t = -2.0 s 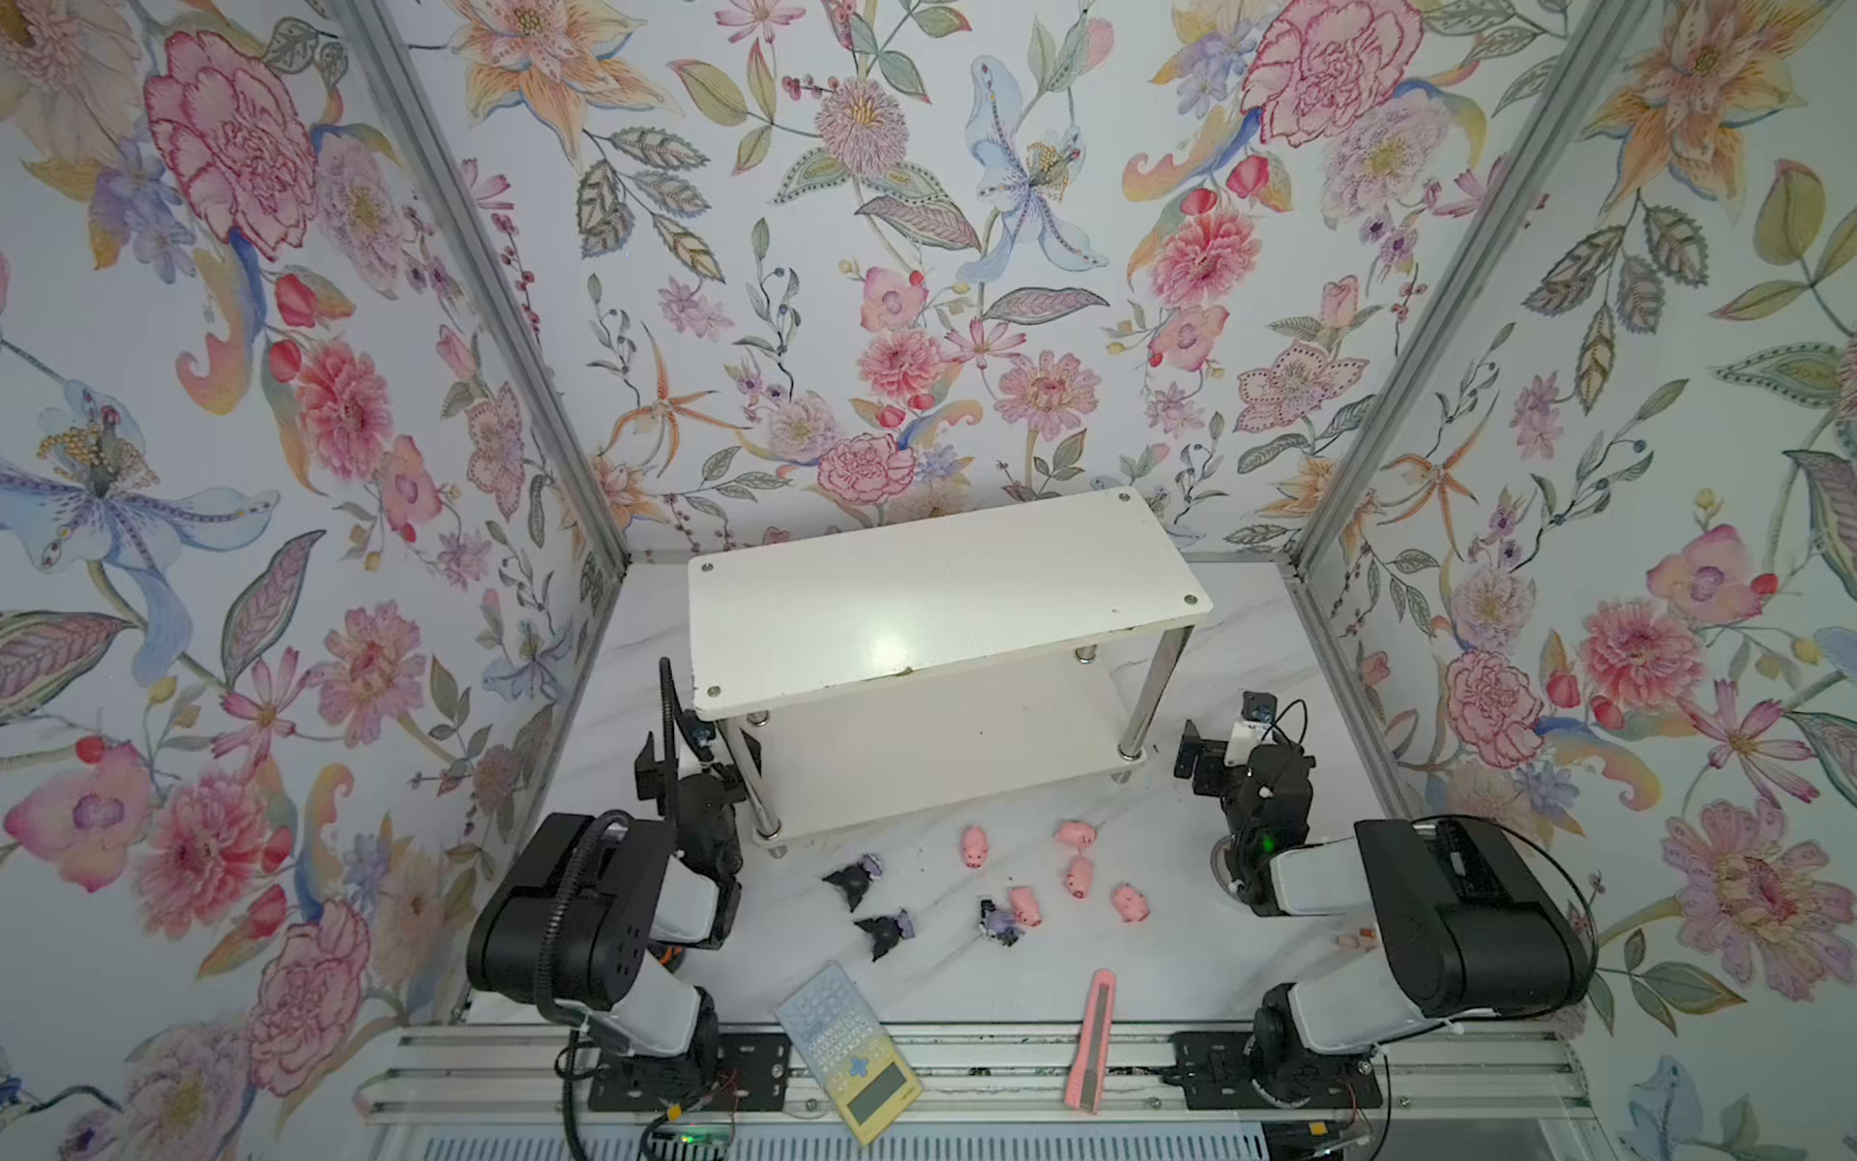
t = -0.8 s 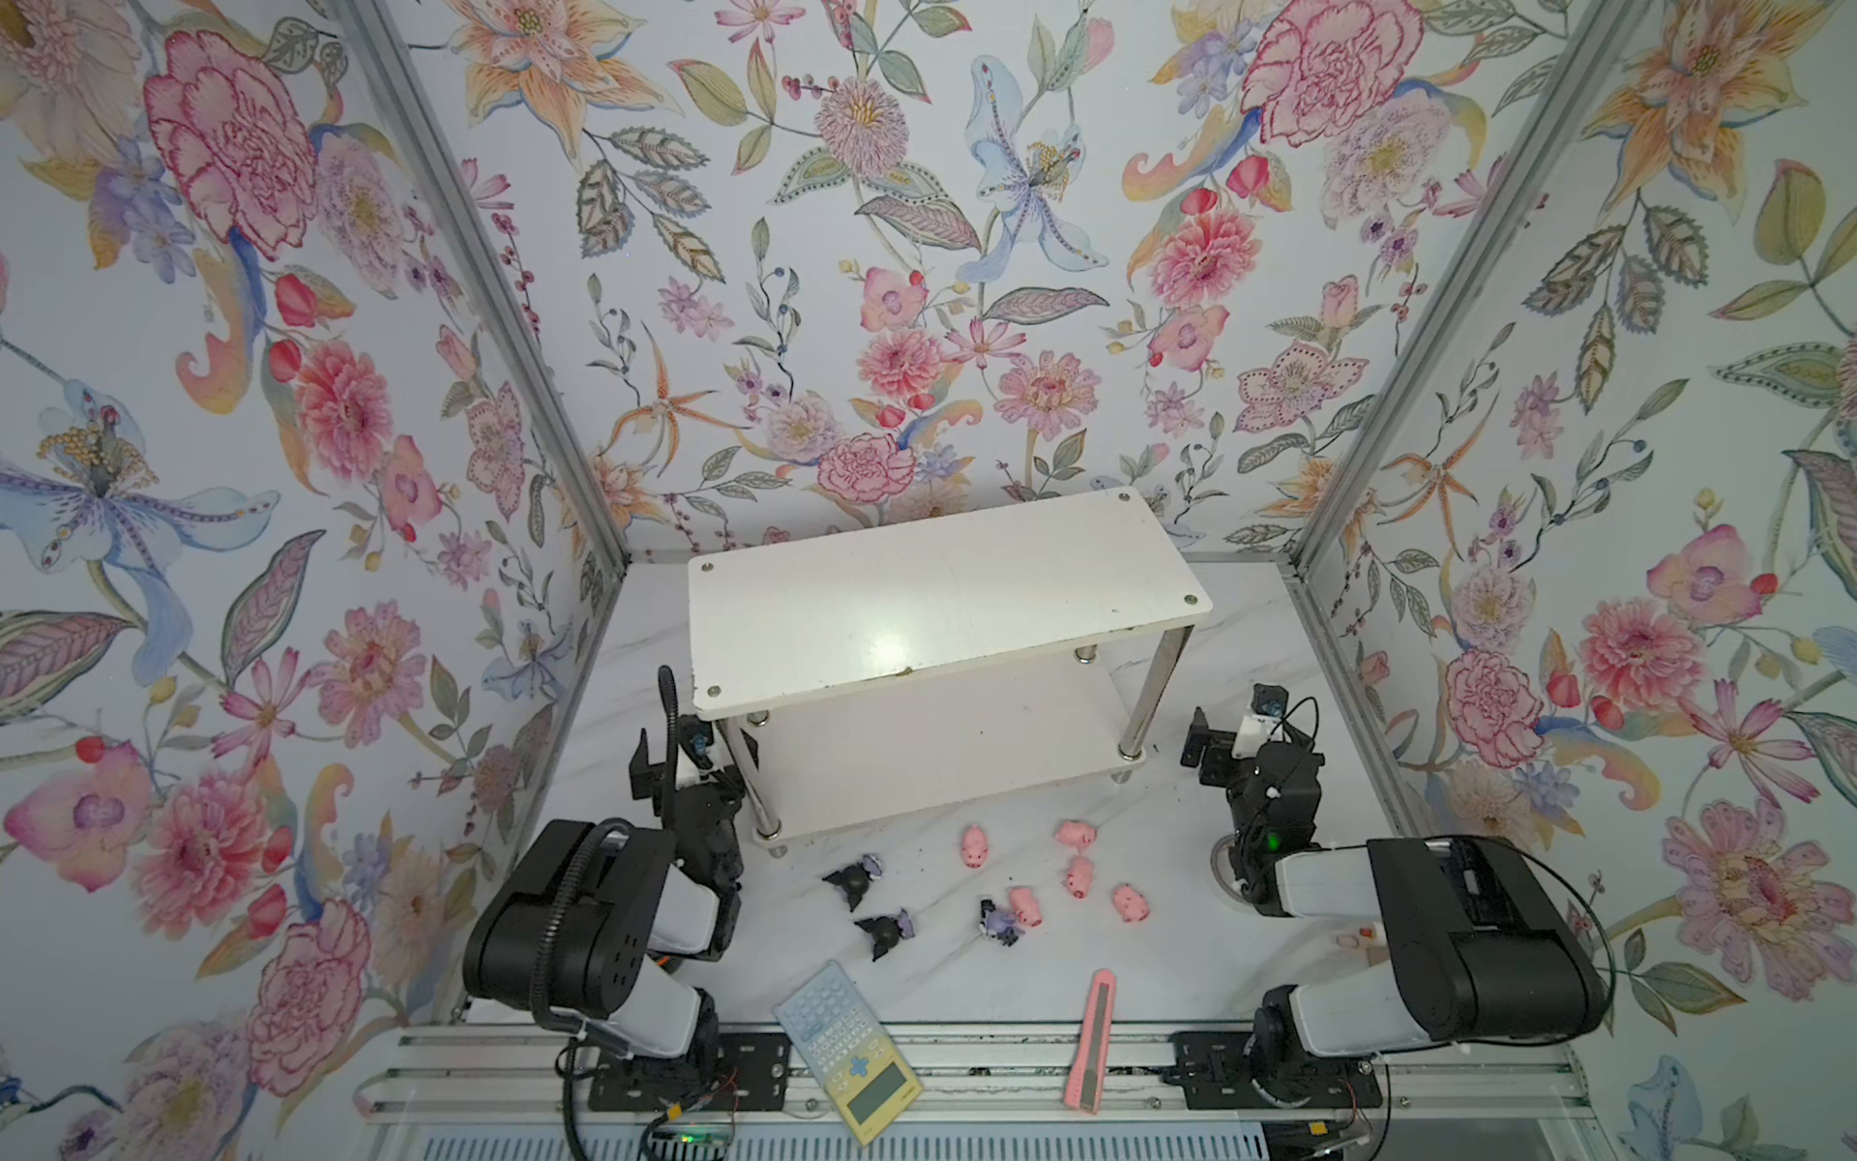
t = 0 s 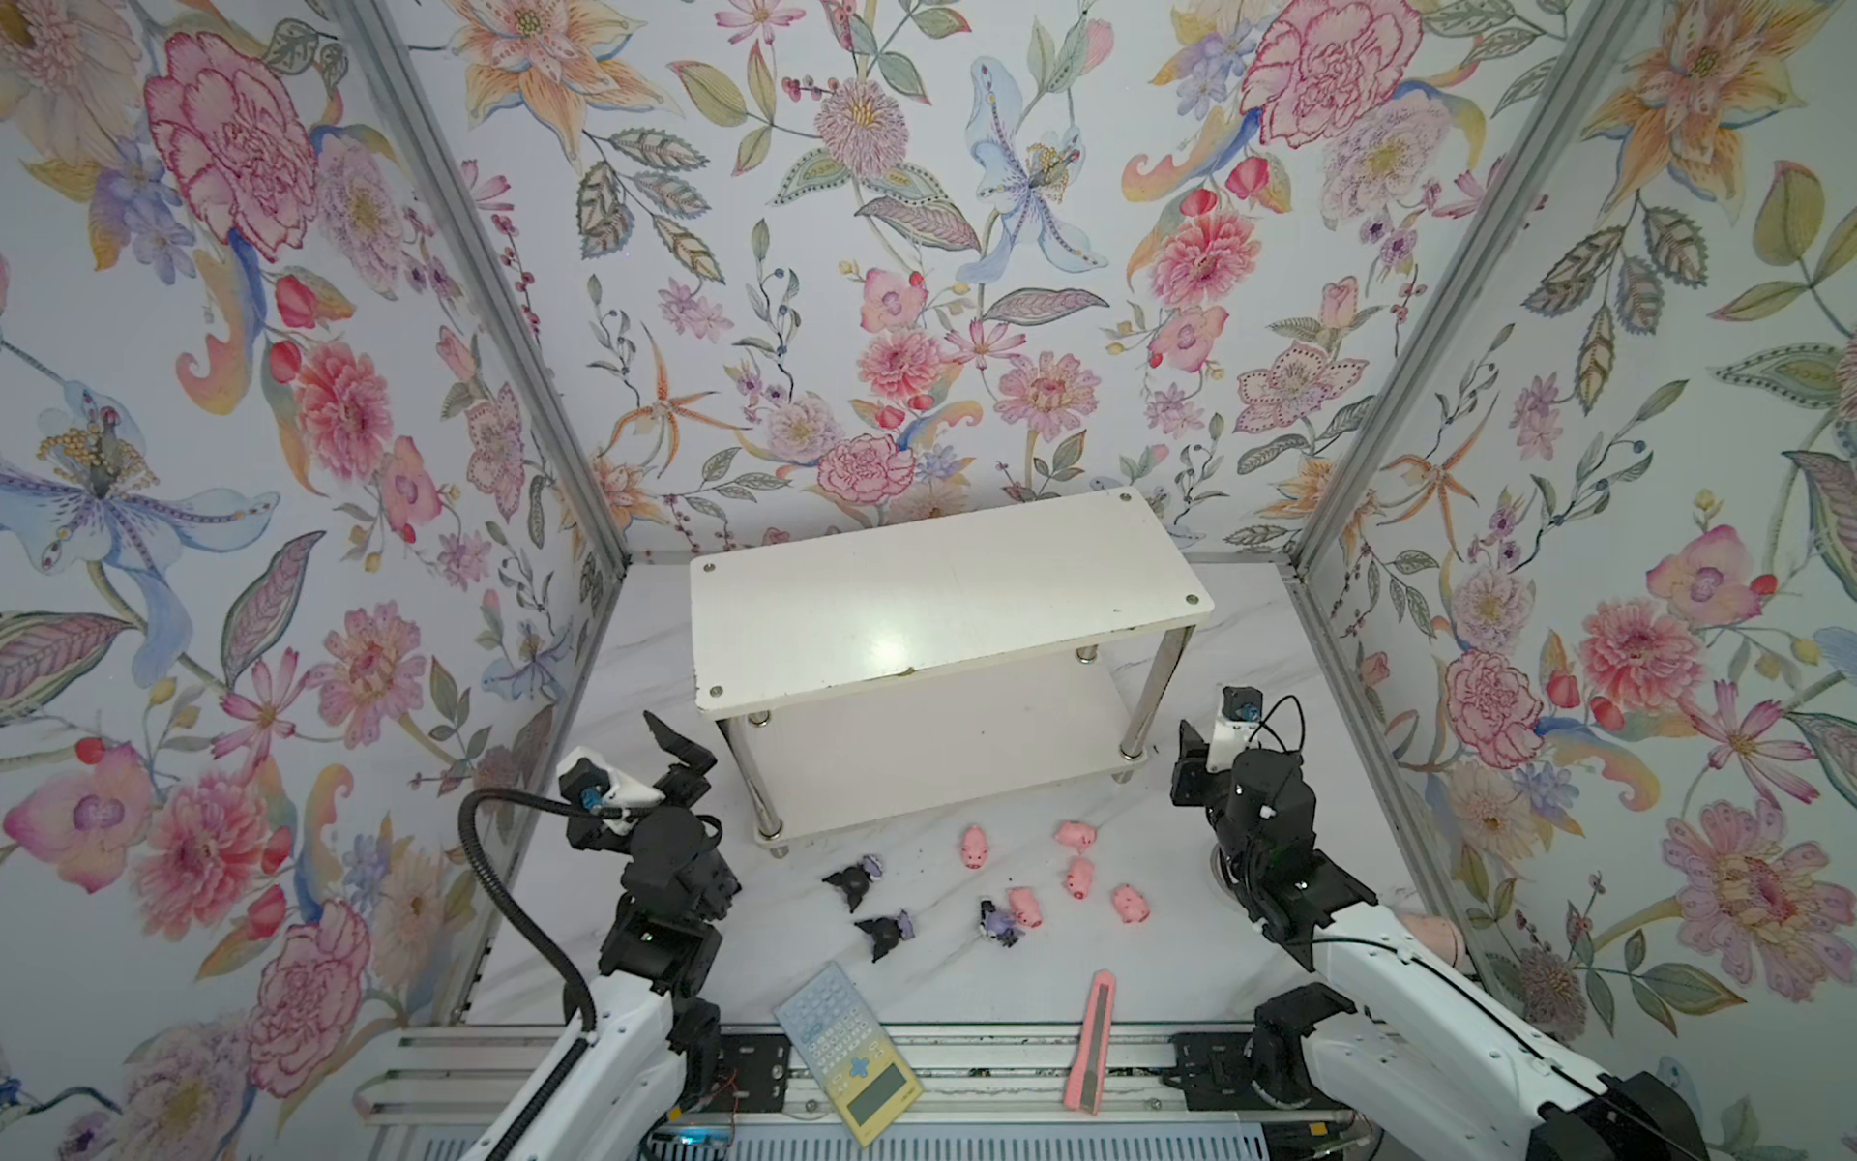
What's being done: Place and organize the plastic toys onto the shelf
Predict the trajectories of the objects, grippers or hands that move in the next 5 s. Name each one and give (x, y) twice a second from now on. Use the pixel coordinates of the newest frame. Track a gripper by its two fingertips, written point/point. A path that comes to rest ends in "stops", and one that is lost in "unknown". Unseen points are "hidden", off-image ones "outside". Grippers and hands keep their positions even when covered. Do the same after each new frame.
white two-tier shelf: (946, 665) (946, 665) (946, 661) (955, 651) (1003, 625) (1028, 612) (1033, 607) (1033, 602) (1032, 588) stops
robot's left gripper: (581, 776)/(650, 715) (625, 785)/(692, 744) (671, 770)/(728, 748) (708, 749)/(745, 739) (745, 694)/(776, 686) (763, 638)/(808, 629) (772, 673)/(823, 672) (823, 653)/(852, 656) (829, 630)/(852, 631) (818, 619)/(861, 621) (775, 667)/(823, 667)
robot's right gripper: (1182, 724)/(1213, 725) (1132, 721)/(1168, 713) (1139, 662)/(1169, 656) (1142, 646)/(1155, 644) (1184, 635)/(1194, 635) (1221, 636)/(1229, 637) (1218, 638)/(1226, 639) (1214, 634)/(1221, 635) (1205, 617)/(1220, 618) (1186, 659)/(1234, 665) (1071, 769)/(1124, 748)

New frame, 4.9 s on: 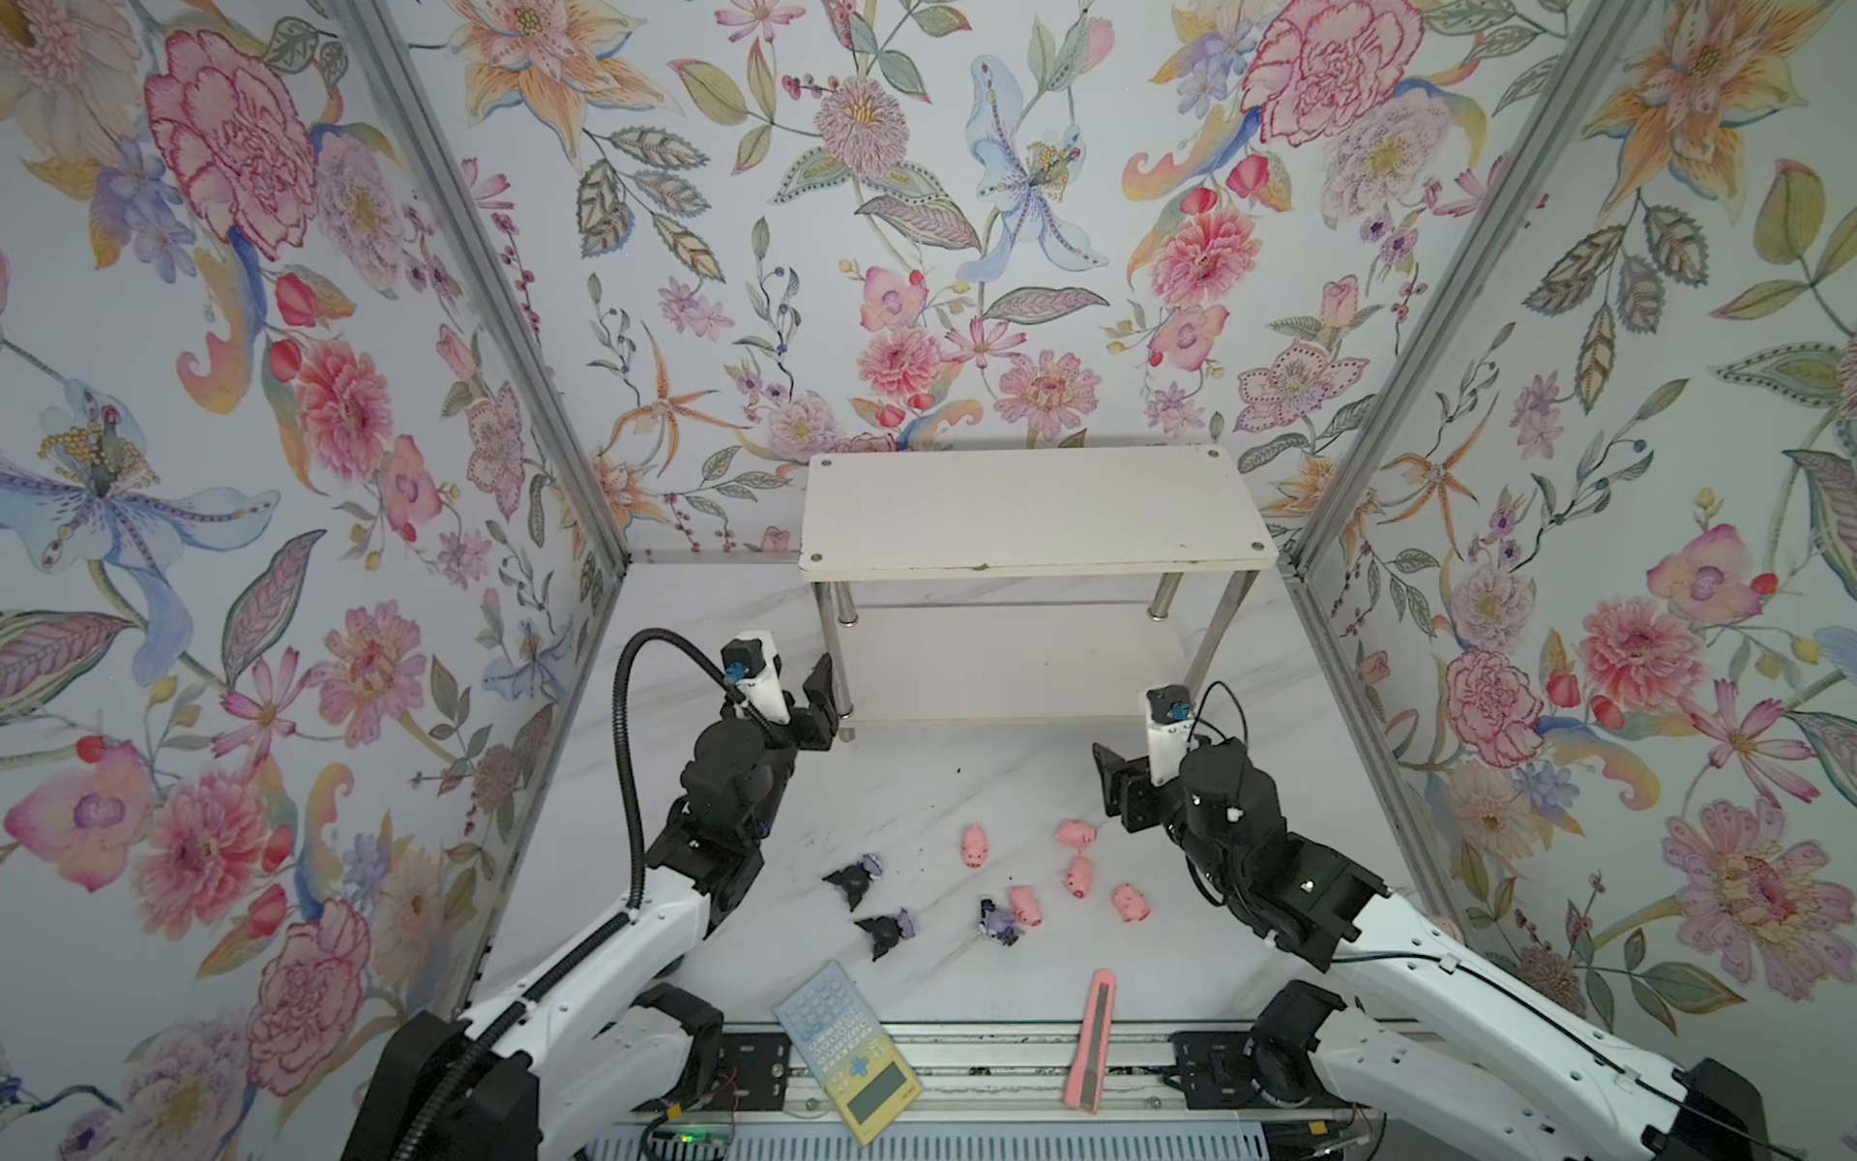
black and purple figurine: (853, 877) (853, 877) hidden (847, 882) (851, 865) (877, 830) (907, 756) (911, 743) (909, 736) (907, 726) (906, 718)
robot's left gripper: (780, 657)/(828, 658) (748, 708)/(803, 705) (711, 723)/(759, 711) (689, 739)/(736, 721) (695, 739)/(743, 721) (706, 726)/(762, 709) (766, 719)/(829, 716) (831, 718)/(874, 724) (878, 706)/(900, 711) (883, 700)/(903, 702) (883, 691)/(904, 692)
robot's right gripper: (1096, 748)/(1151, 733) (913, 868)/(947, 823) (838, 916)/(859, 863) (828, 906)/(846, 860) (838, 867)/(851, 842) (860, 845)/(873, 824) (884, 763)/(894, 747) (883, 755)/(892, 740) (878, 745)/(888, 729) (877, 738)/(886, 722) (876, 731)/(885, 714)

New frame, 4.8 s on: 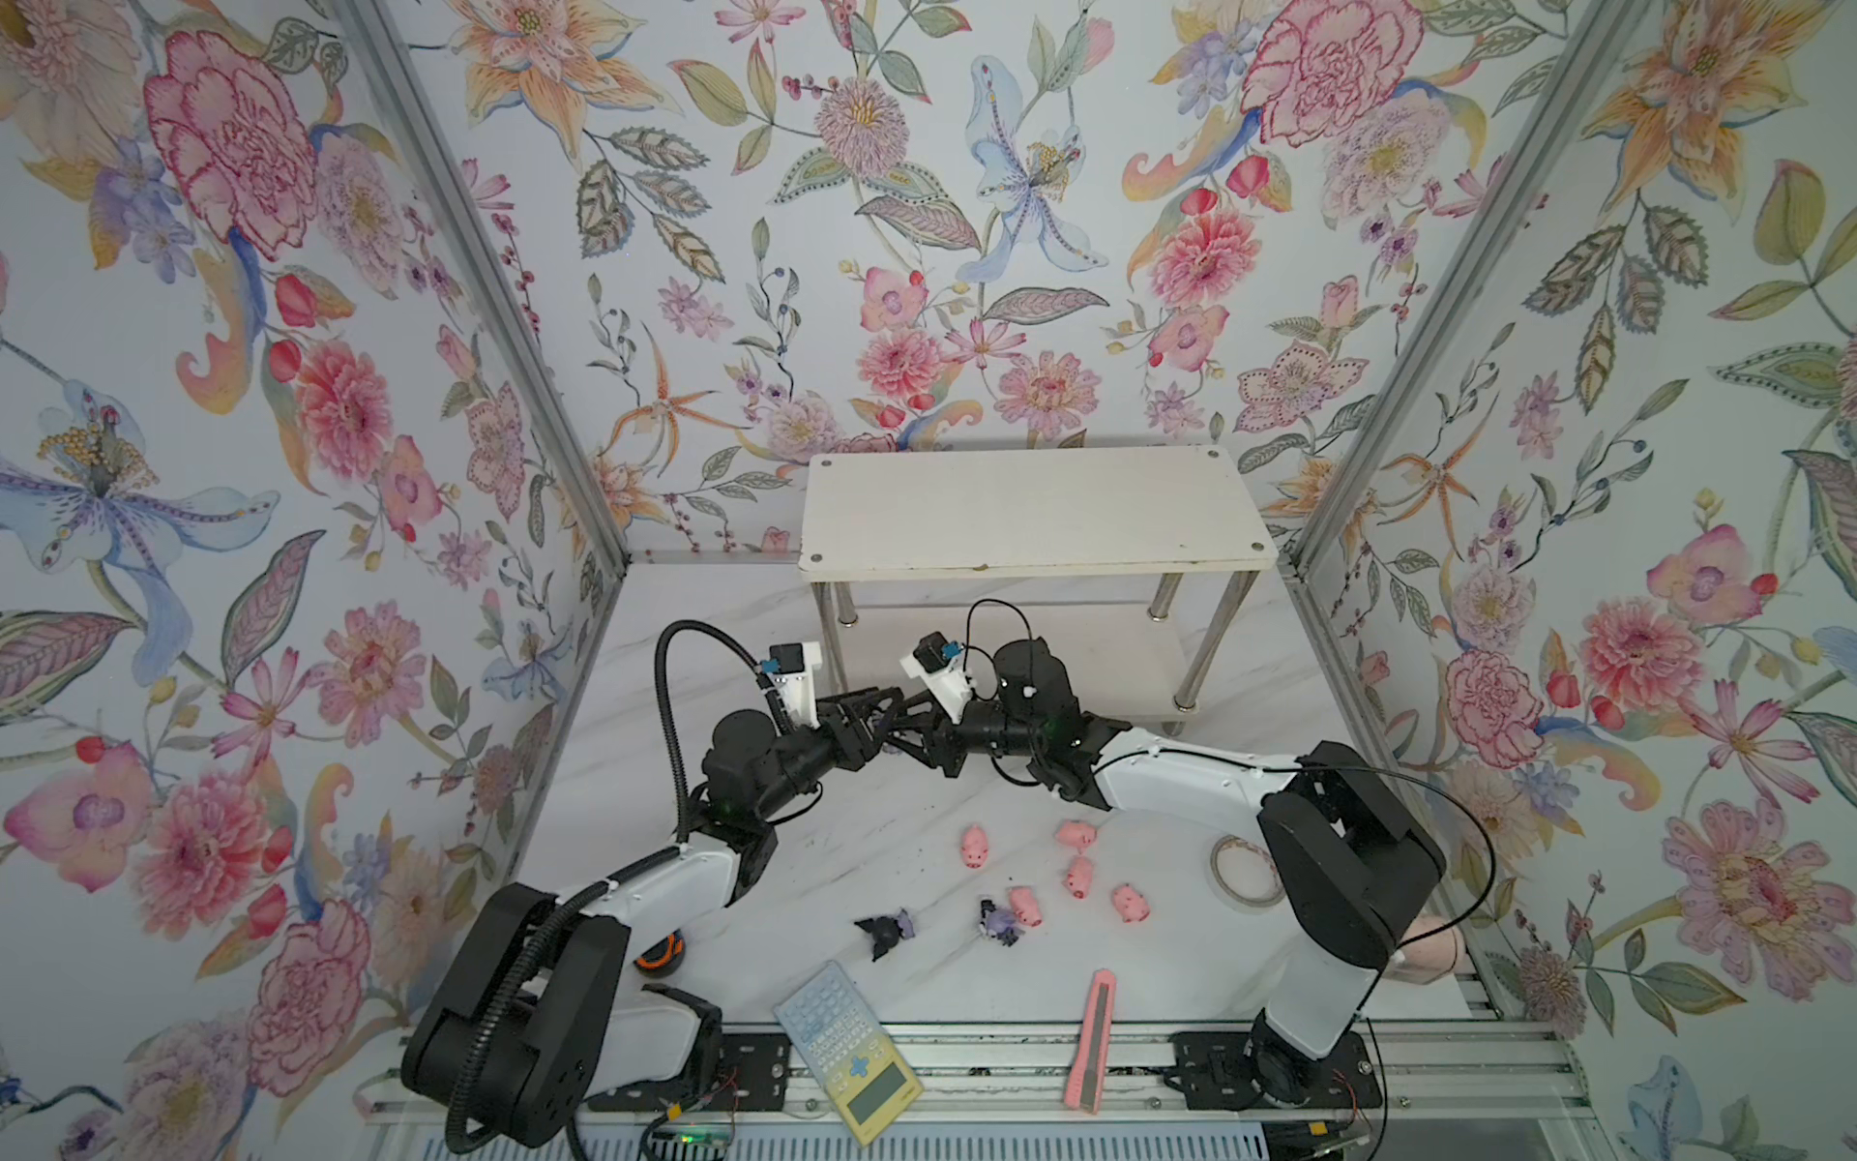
black and purple figurine: (905, 720) (906, 717) (907, 714) (908, 708) (912, 685) (908, 667) (896, 659) (892, 665) (894, 682) stops
robot's left gripper: (883, 693)/(904, 694) (883, 689)/(904, 690) (840, 672)/(887, 679) (816, 686)/(868, 689) (820, 686)/(870, 688) (819, 686)/(868, 687) (814, 683)/(864, 684) stops
robot's right gripper: (876, 732)/(886, 716) (876, 730)/(885, 713) (879, 718)/(888, 701) (887, 720)/(896, 704) (891, 700)/(896, 681) (889, 681)/(893, 663) (872, 673)/(876, 656) (870, 681)/(874, 665) (874, 692)/(878, 677) (869, 703)/(882, 661) (869, 706)/(883, 659)

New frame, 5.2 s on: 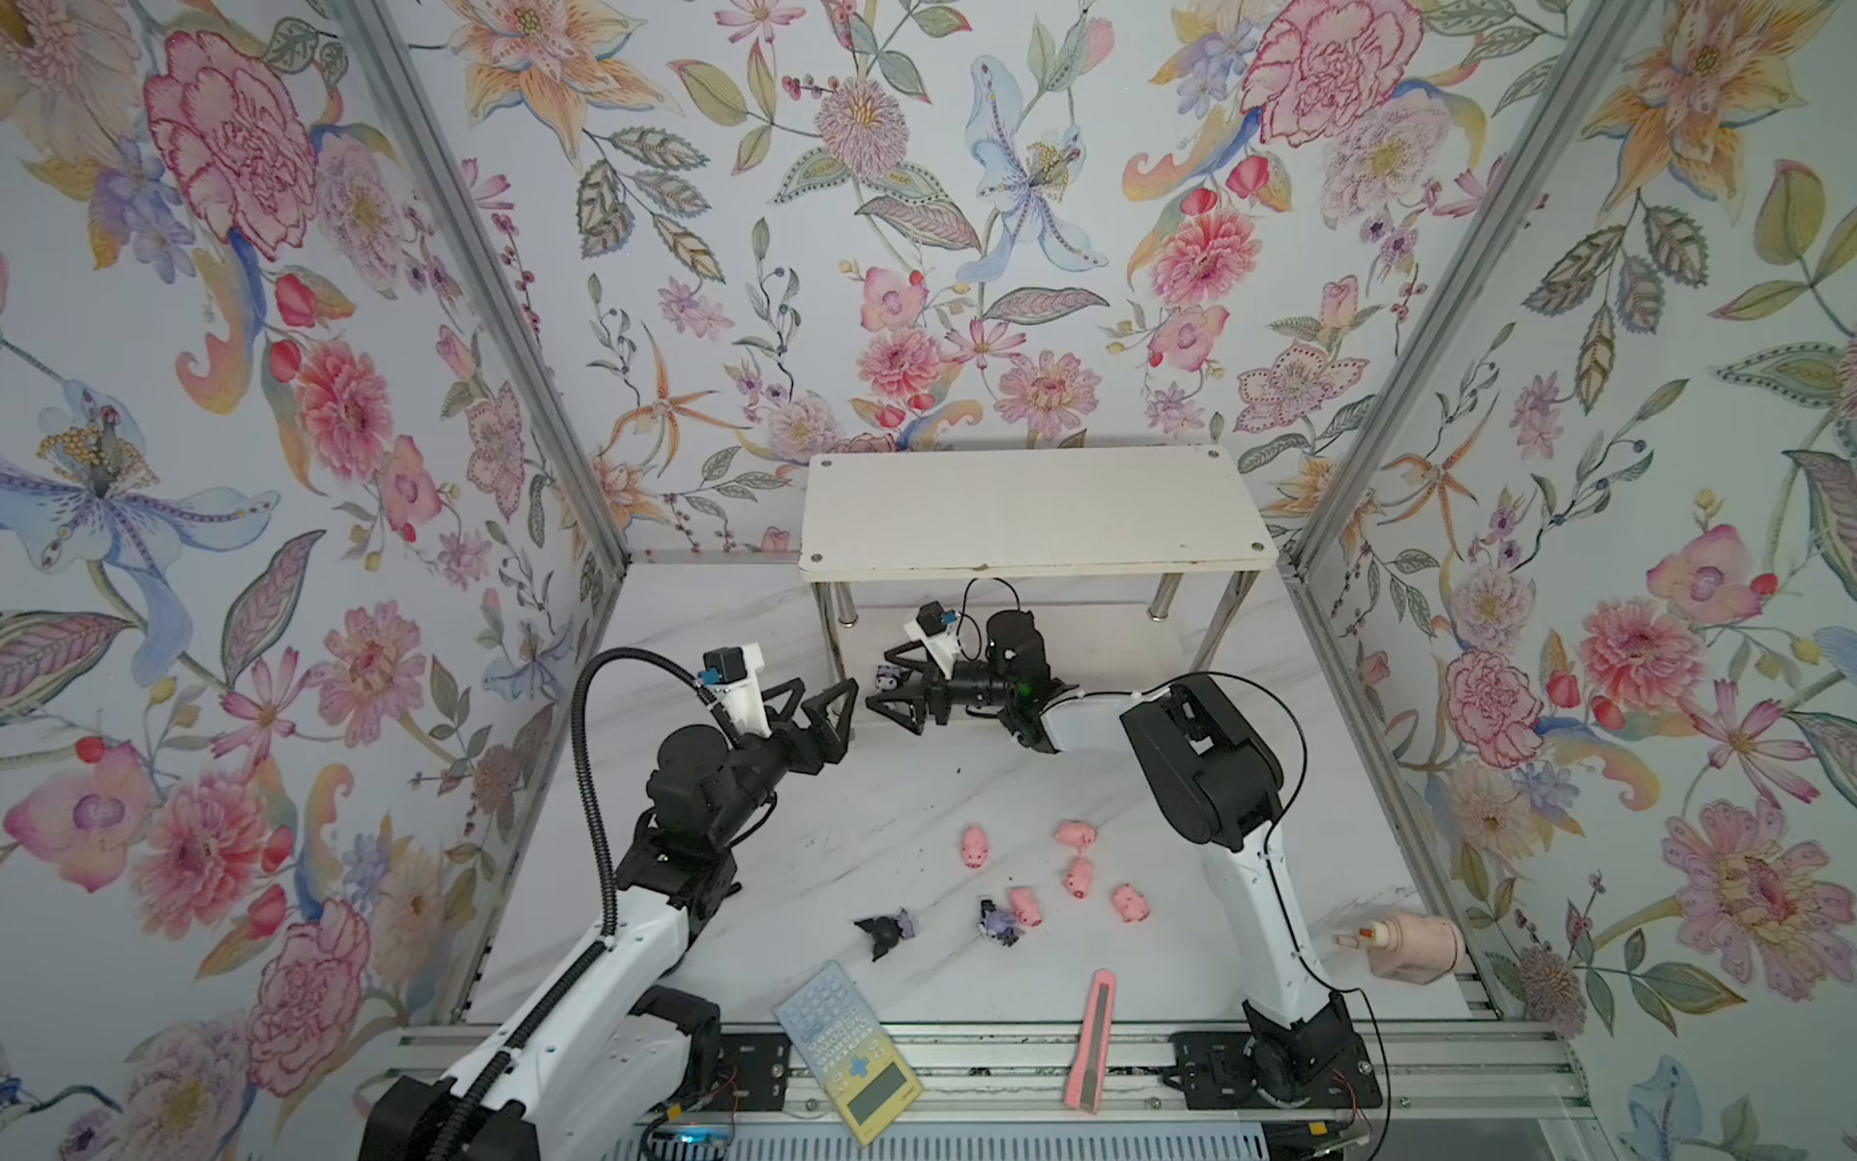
robot's right gripper: (867, 702)/(884, 658) (871, 690)/(911, 649) (892, 698)/(940, 681) (885, 675)/(925, 678) (872, 670)/(900, 675) (883, 681)/(897, 682) (890, 682)/(901, 675) (868, 705)/(876, 687) (872, 706)/(877, 685) (883, 684)/(890, 664) (887, 669)/(895, 649)

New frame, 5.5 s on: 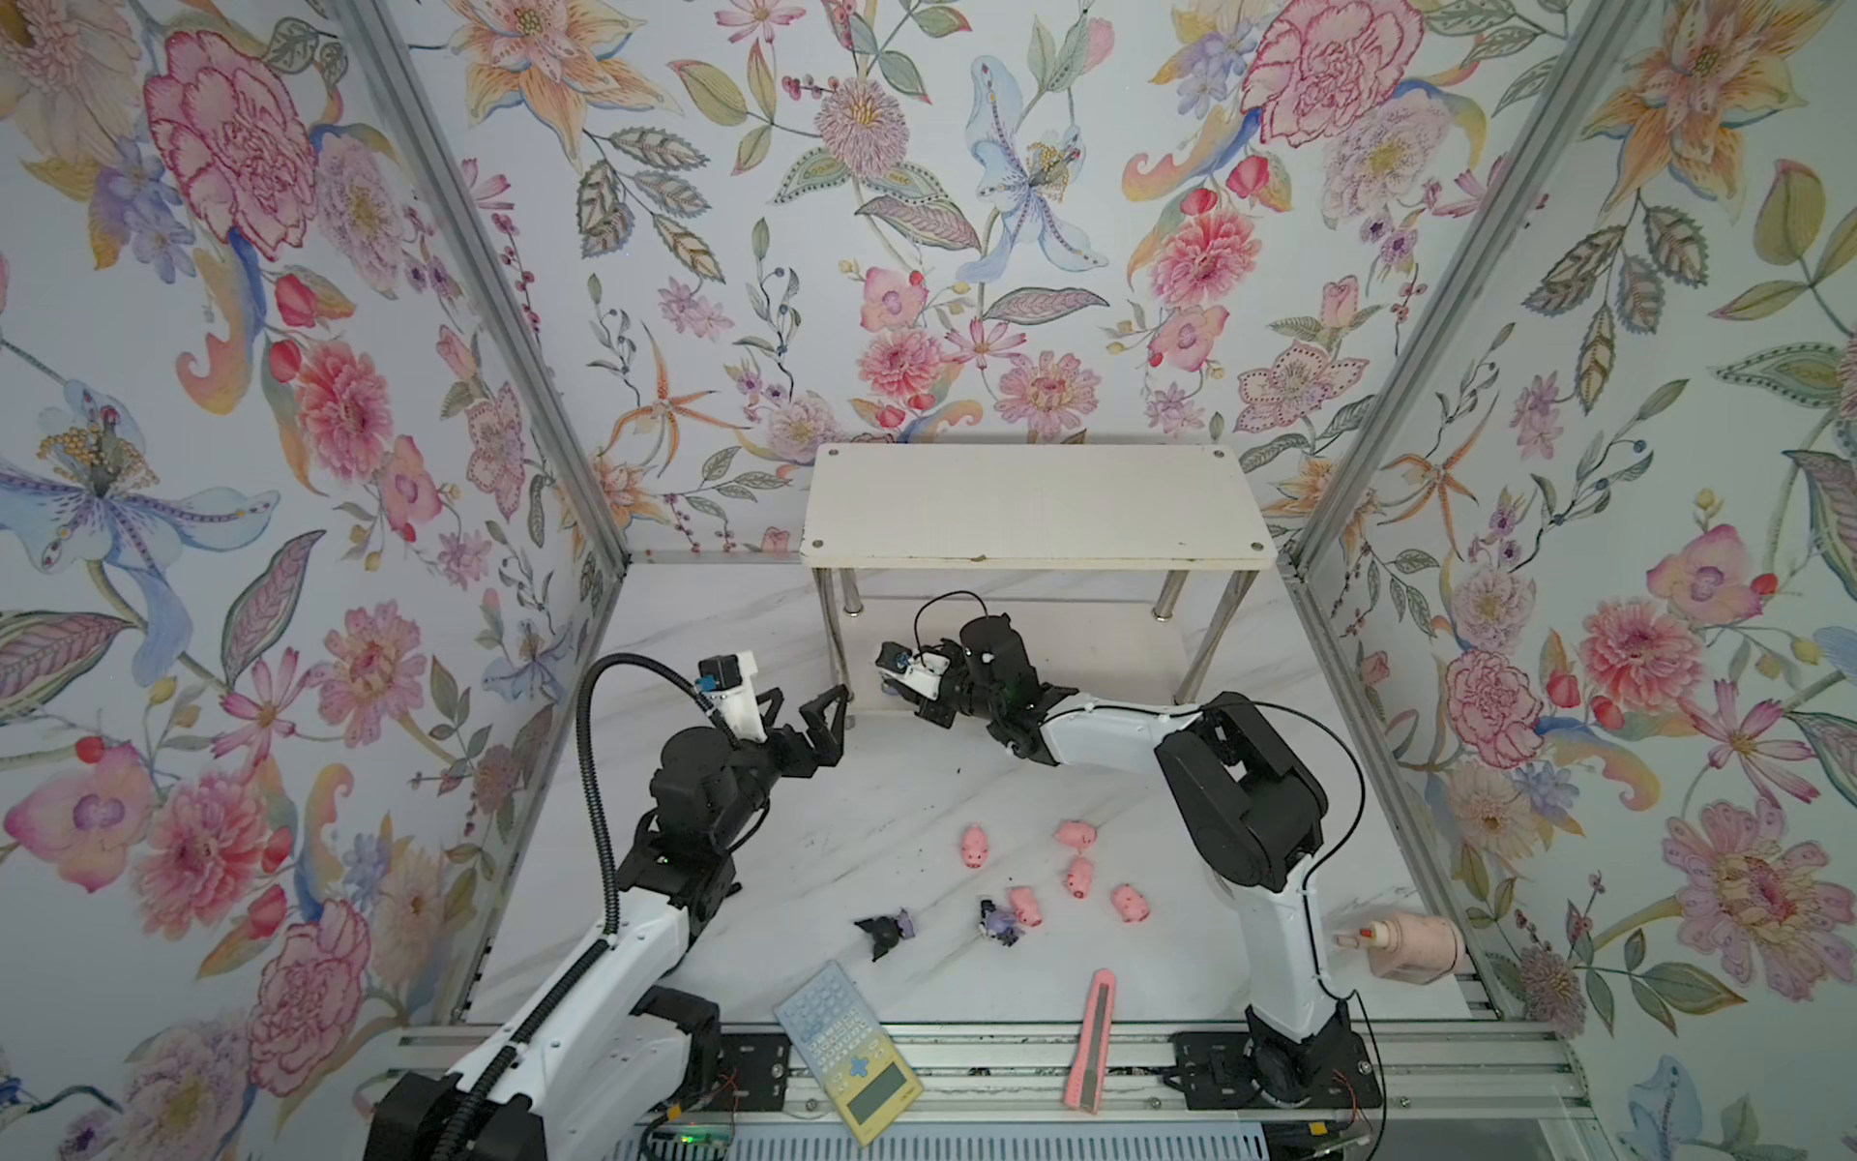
robot's left gripper: (782, 692)/(844, 690) (783, 692)/(845, 690) (780, 688)/(842, 687) (766, 687)/(830, 689) (764, 702)/(828, 704) (765, 703)/(830, 705) (767, 705)/(831, 705) (762, 707)/(826, 706) (751, 743)/(807, 736) (723, 763)/(786, 748) (720, 767)/(785, 748)
robot's right gripper: (887, 679)/(894, 660) (883, 691)/(895, 659) (881, 716)/(903, 659) (903, 705)/(933, 661) (891, 706)/(892, 705) (898, 686)/(899, 685) (904, 679)/(905, 679) (932, 705)/(933, 705) (905, 877)/(913, 859) (880, 968)/(896, 911) (876, 937)/(892, 894)

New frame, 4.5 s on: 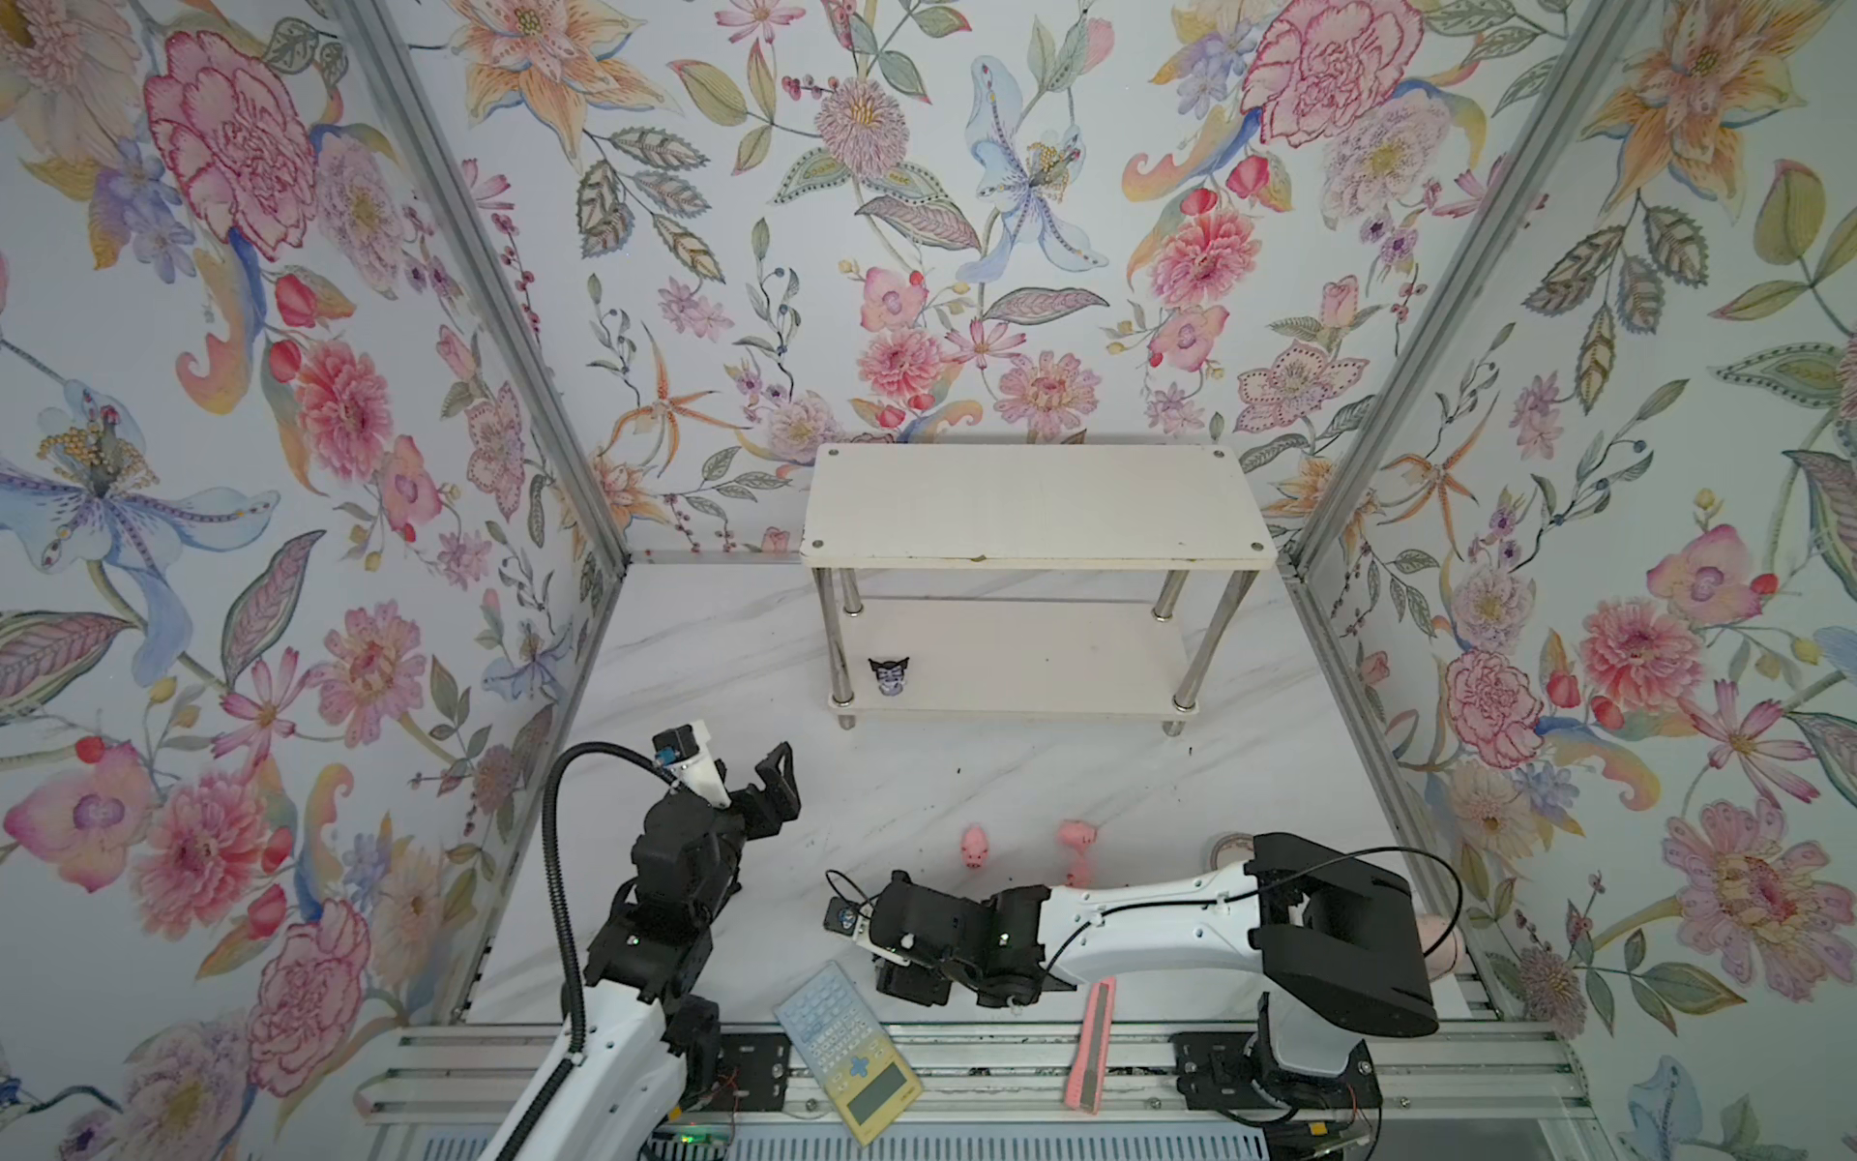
black and purple figurine: hidden hidden hidden (907, 793) (898, 778) (894, 776) (894, 775) (882, 763) hidden hidden hidden
robot's left gripper: (724, 763)/(787, 747) (720, 766)/(785, 748) (741, 761)/(801, 749) (815, 748)/(861, 760) (896, 760)/(924, 781) (902, 752)/(919, 765) (902, 755)/(917, 766) (883, 743)/(904, 752) (917, 722)/(946, 730) (962, 673)/(993, 681) (992, 656)/(1022, 663)
robot's right gripper: (881, 968)/(896, 910) (874, 942)/(891, 894) (903, 895)/(916, 871) (897, 804)/(905, 787) (891, 797)/(893, 781) (894, 793)/(896, 775) (894, 801)/(897, 778) (897, 803)/(908, 773) (1009, 765)/(1039, 733) (1050, 775)/(1087, 746) (1066, 772)/(1103, 743)

